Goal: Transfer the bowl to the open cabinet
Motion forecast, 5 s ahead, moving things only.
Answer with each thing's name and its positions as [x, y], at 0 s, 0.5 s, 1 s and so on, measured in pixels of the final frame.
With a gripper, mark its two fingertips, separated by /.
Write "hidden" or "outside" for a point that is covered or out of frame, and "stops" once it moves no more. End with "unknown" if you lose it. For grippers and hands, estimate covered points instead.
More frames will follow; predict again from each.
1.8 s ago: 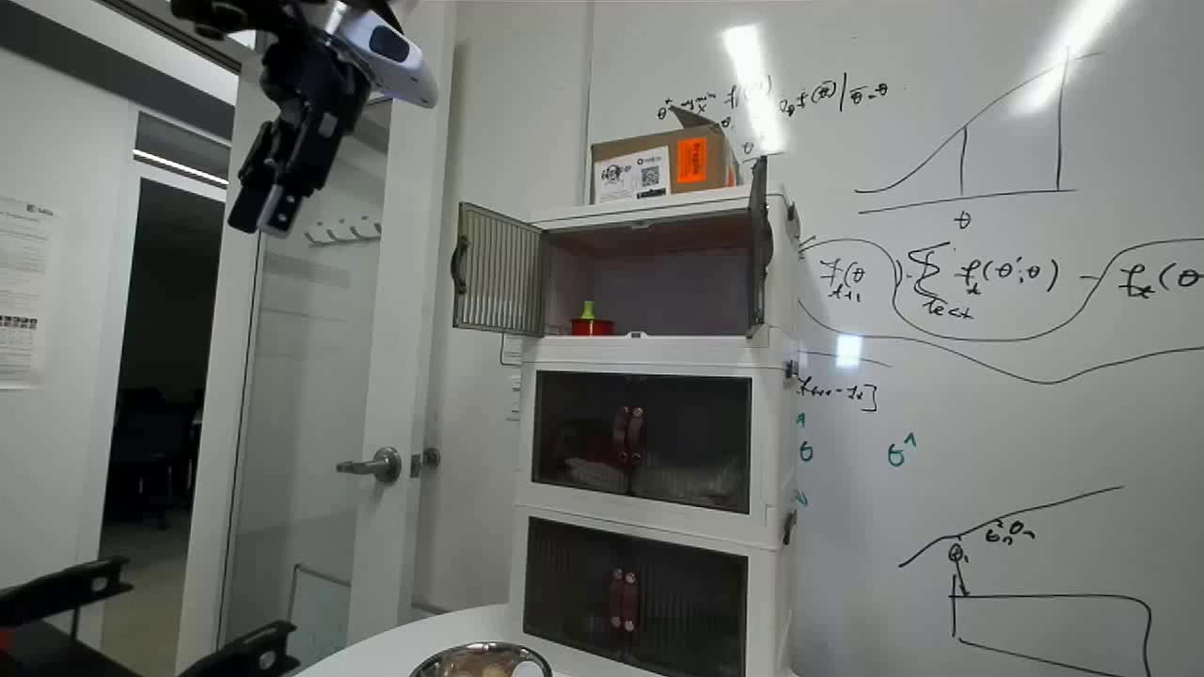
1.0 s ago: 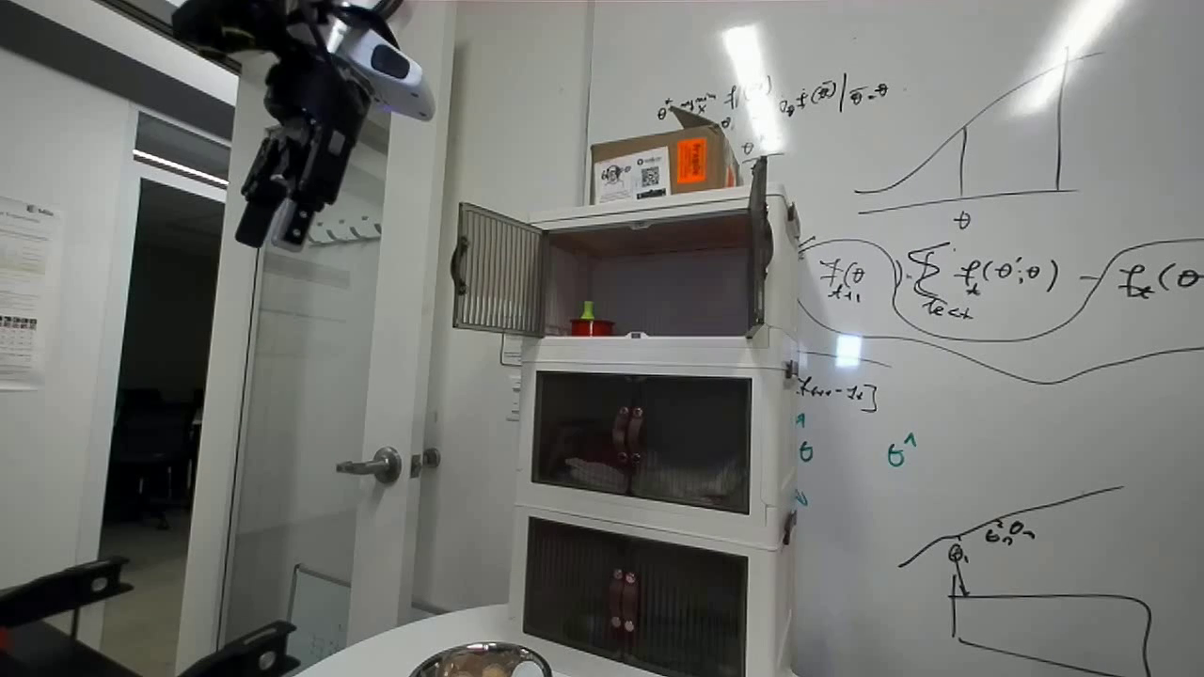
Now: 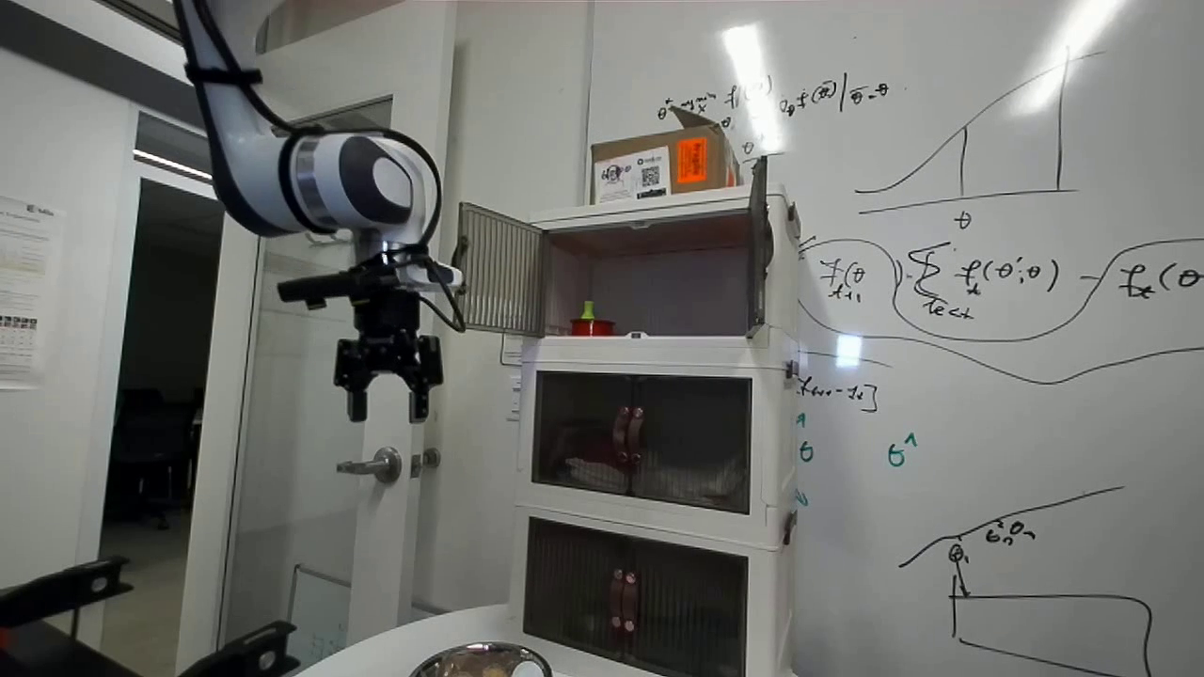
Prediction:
metal bowl with food items: [482, 675] [482, 675] [482, 675] [482, 675] [482, 675] [482, 675] [482, 675] [482, 675] [486, 675] [489, 675] [502, 643]
gripper: [415, 424]/[361, 422] [425, 453]/[373, 451] [412, 472]/[358, 469] [374, 562]/[328, 545] [421, 626]/[367, 619] [421, 653]/[363, 658] [436, 670]/outside outside outside outside [473, 640]/[459, 645]

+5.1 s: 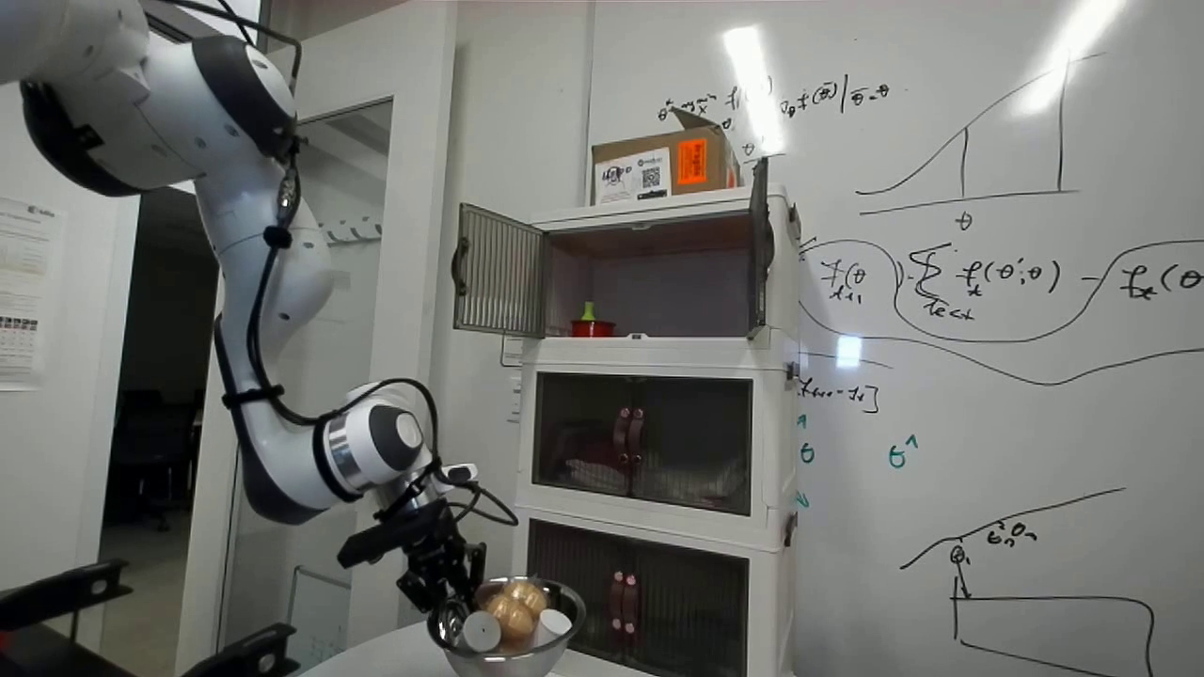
metal bowl with food items: [506, 632] [527, 540] [569, 427] [585, 334] [585, 319] [602, 318] [626, 316] [651, 315] [666, 311] stops
gripper: [470, 624]/[456, 629] [474, 546]/[459, 550] [537, 422]/[523, 429] [558, 336]/[546, 343] [559, 326]/[547, 334] [558, 338]/[546, 345] [594, 335]/[582, 343] [622, 323]/[610, 331] [641, 321]/[631, 329] stops

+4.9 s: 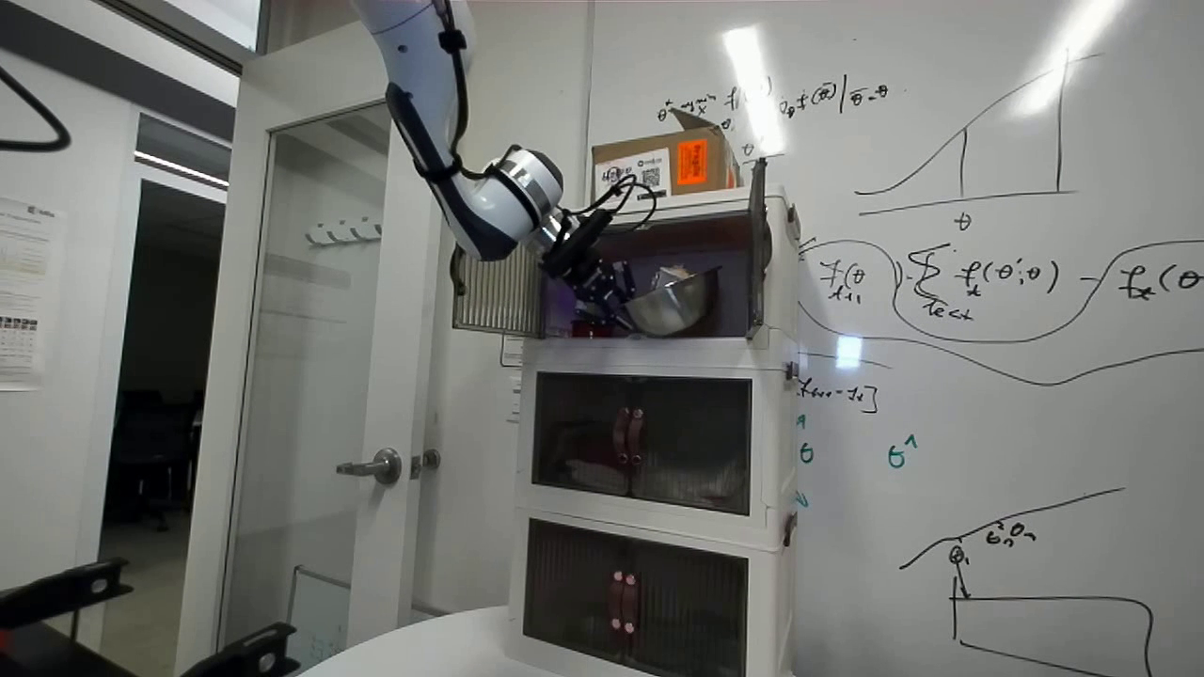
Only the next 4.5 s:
metal bowl with food items: [670, 303] [678, 311] [691, 324] [699, 333] stops
gripper: [645, 322]/[637, 331] [653, 335]/[645, 344] [669, 335]/[660, 343] [681, 328]/[652, 352] [683, 319]/[648, 348] [675, 324]/[639, 350] [679, 320]/[642, 343] [687, 237]/[650, 259] [649, 274]/[609, 293] [602, 310]/[558, 323]

